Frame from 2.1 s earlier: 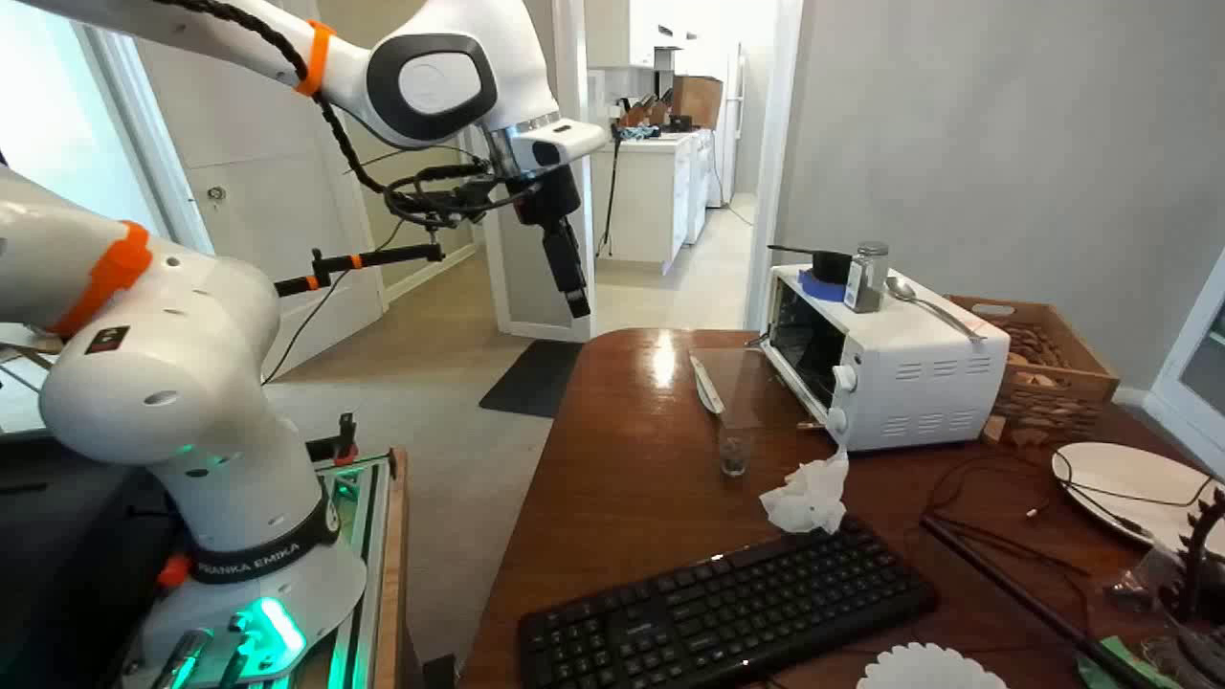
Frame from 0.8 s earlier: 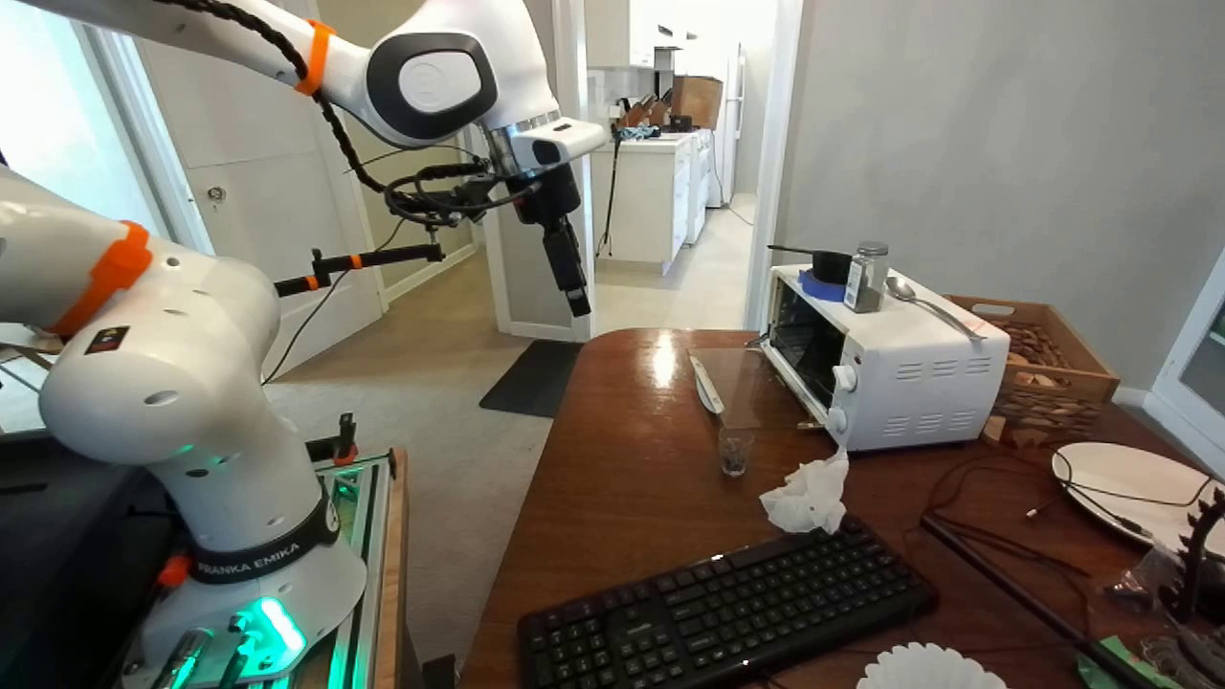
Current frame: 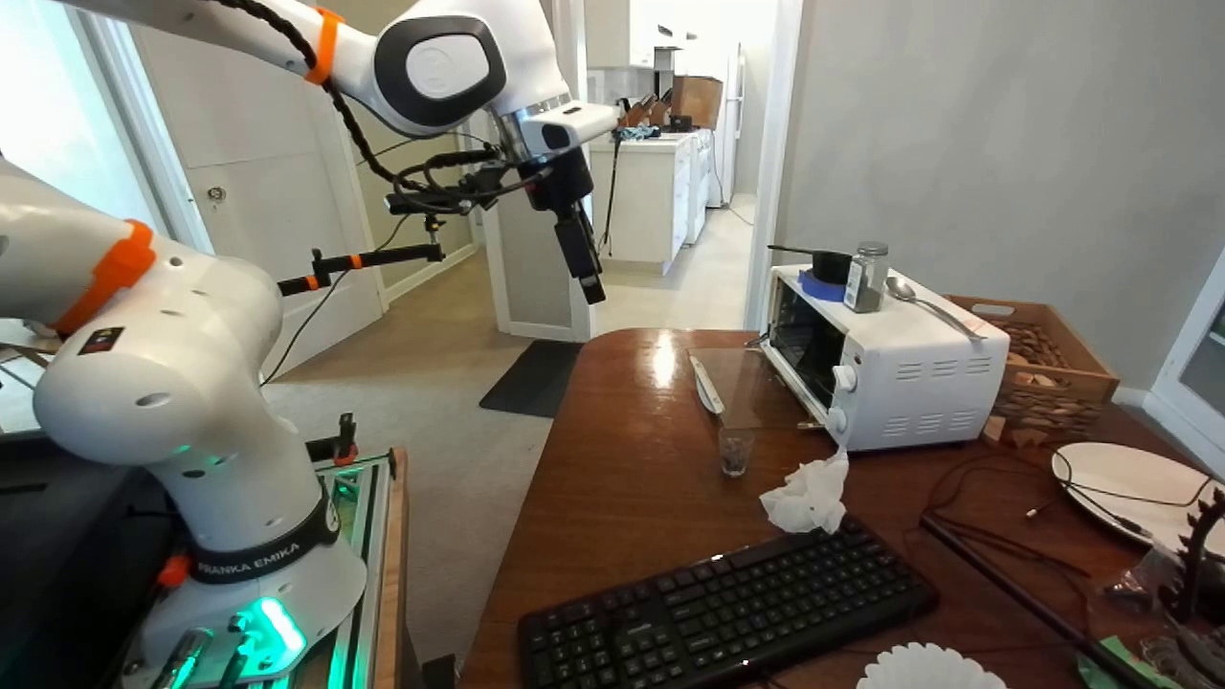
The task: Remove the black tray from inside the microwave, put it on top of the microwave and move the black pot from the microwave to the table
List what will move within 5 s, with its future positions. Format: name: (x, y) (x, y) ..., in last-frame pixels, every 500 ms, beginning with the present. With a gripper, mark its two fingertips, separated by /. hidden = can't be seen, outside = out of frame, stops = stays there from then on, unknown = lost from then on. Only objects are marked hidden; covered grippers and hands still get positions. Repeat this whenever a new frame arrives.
gripper: (599, 302)/(596, 277) (601, 302)/(598, 277) (601, 302)/(598, 277) (617, 300)/(627, 272) (675, 301)/(696, 273) (690, 320)/(705, 308) (695, 336)/(694, 339) (704, 328)/(696, 338) (770, 302)/(740, 325) (793, 288)/(756, 315) (783, 309)/(749, 333)

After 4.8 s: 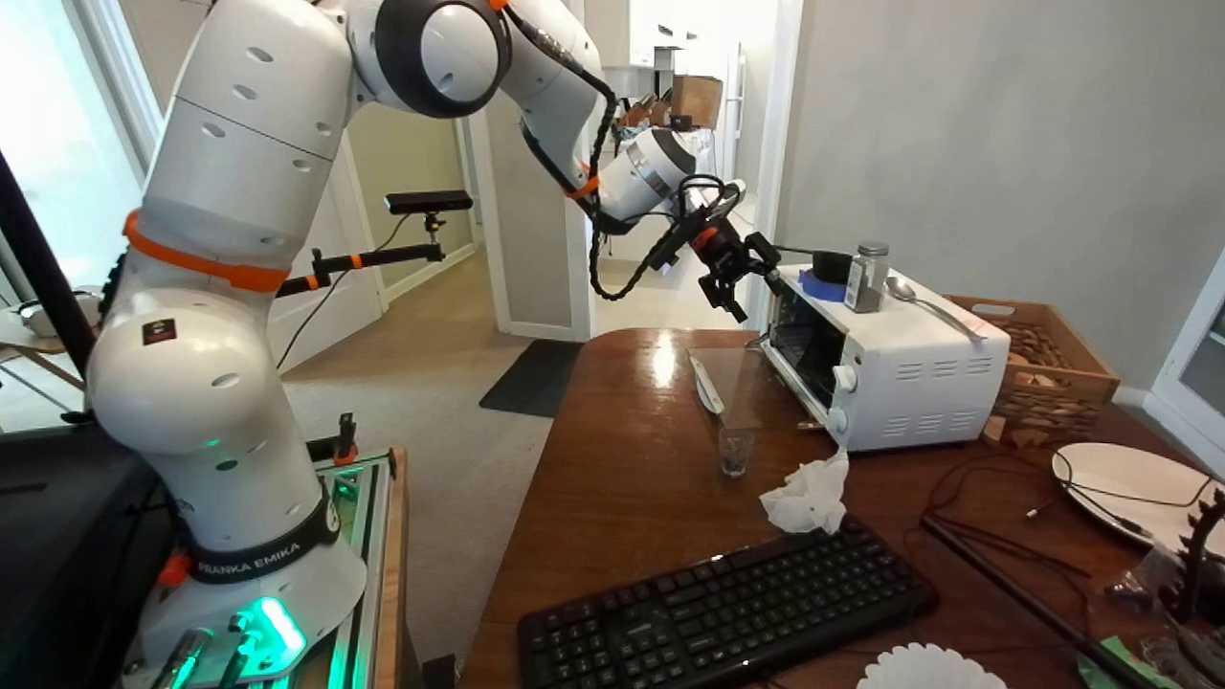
gripper: (782, 294)/(747, 319) (795, 330)/(761, 353) (804, 337)/(769, 360) (828, 345)/(791, 369) (812, 332)/(777, 357) (816, 348)/(782, 376) (820, 341)/(788, 372) (818, 351)/(786, 381) (816, 346)/(786, 380) (814, 354)/(794, 379) (823, 355)/(806, 379)

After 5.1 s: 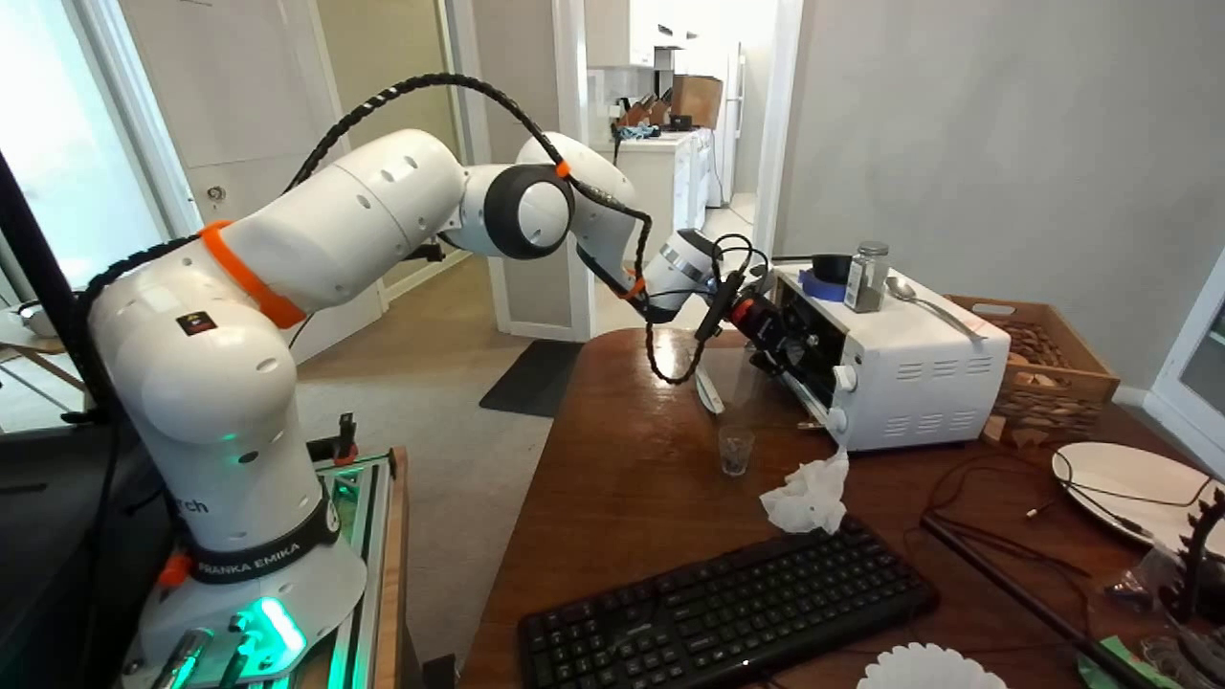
black tray: (844, 354) (844, 354) (842, 354) (833, 354) (821, 352) (813, 349) (781, 349) (729, 357) (696, 361) (690, 359) (721, 353)
gripper: (825, 354)/(808, 378) (823, 363)/(817, 372) (816, 368)/(813, 372) (800, 363)/(797, 367) (777, 360)/(775, 364) (775, 361)/(773, 365) (725, 357)/(722, 362) (660, 362)/(658, 367) (615, 367)/(613, 371) (601, 358)/(599, 363) (624, 362)/(623, 367)

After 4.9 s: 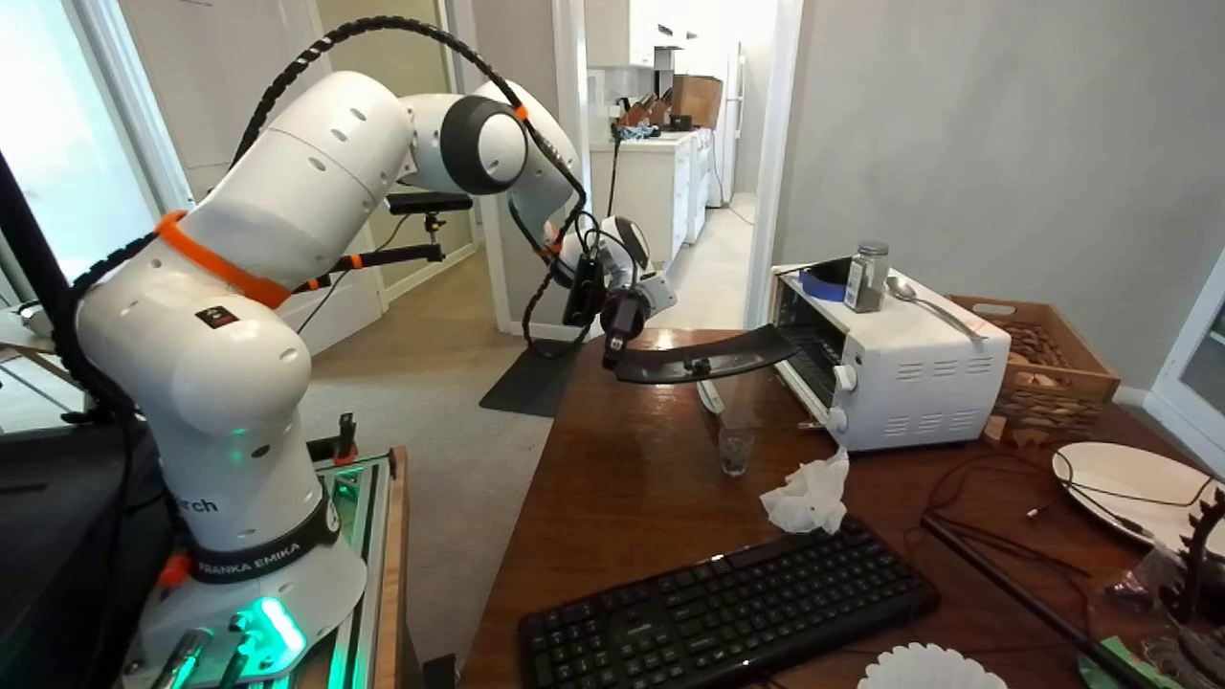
black tray: (704, 358) (768, 340) (797, 327) (799, 327) (810, 336) (840, 330) (876, 307) (902, 289) (917, 291) stops
gripper: (614, 360)/(612, 365) (666, 362)/(665, 367) (703, 360)/(702, 366) (702, 360)/(701, 366) (708, 363)/(706, 368) (739, 341)/(734, 347) (789, 304)/(783, 310) (820, 288)/(815, 295) (843, 293)/(837, 300) (849, 299)/(844, 305) (854, 304)/(849, 310)

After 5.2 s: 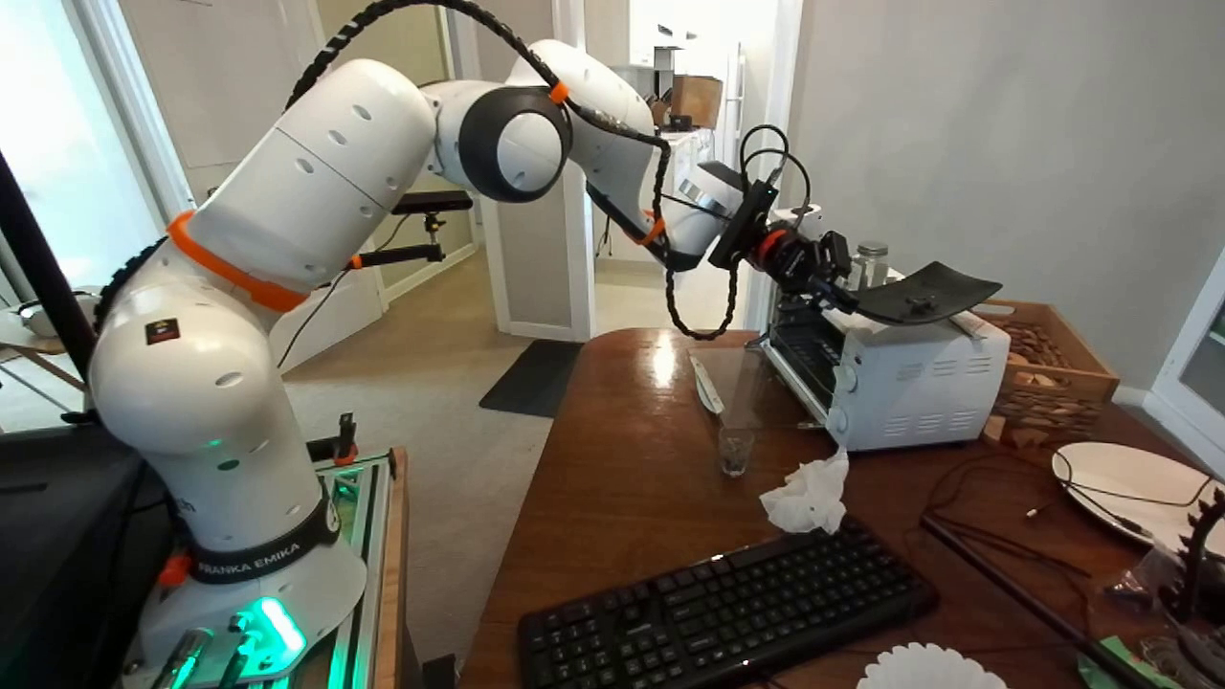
gripper: (856, 300)/(851, 306) (859, 301)/(855, 307) (859, 309)/(854, 315) (859, 306)/(855, 312) (858, 303)/(854, 309) (861, 302)/(852, 314) (868, 284)/(839, 327) (866, 274)/(832, 327) (828, 254)/(798, 304) (787, 245)/(762, 289) (786, 239)/(764, 275)

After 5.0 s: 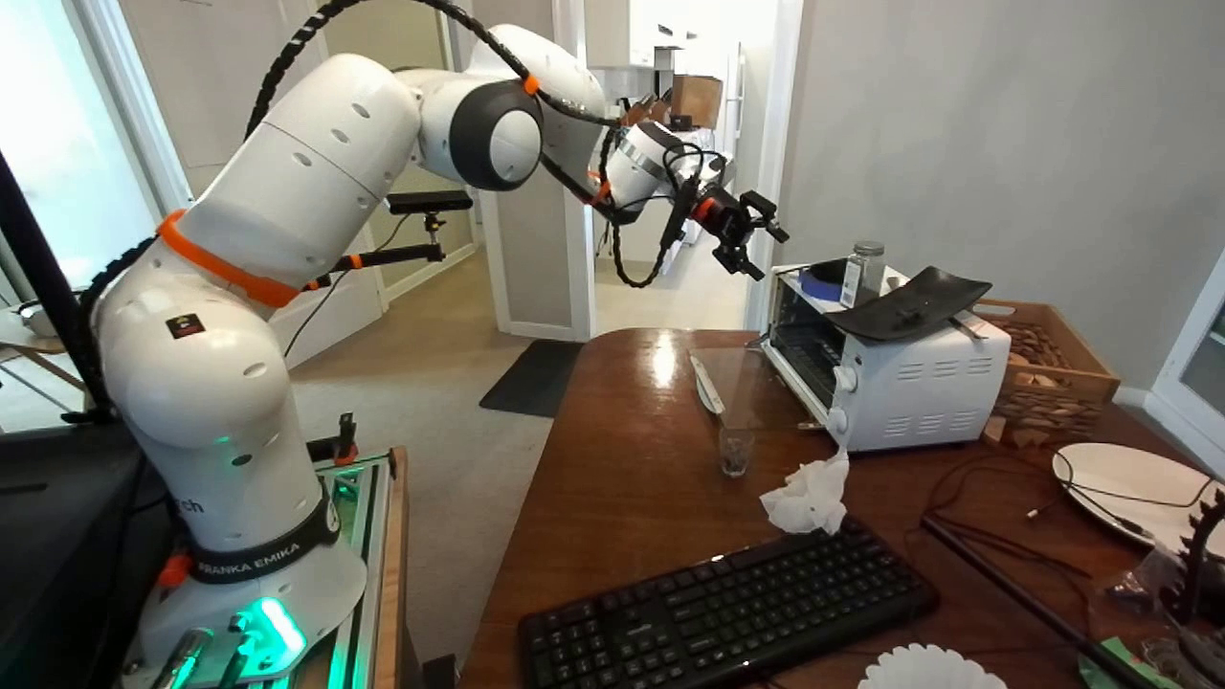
gripper: (786, 239)/(764, 275) (833, 246)/(799, 283) (812, 238)/(778, 275) (799, 228)/(764, 265) (802, 226)/(767, 264) (814, 226)/(774, 265) (836, 235)/(795, 274) (842, 223)/(801, 264) (842, 234)/(802, 272) (857, 231)/(818, 265) (854, 226)/(817, 256)

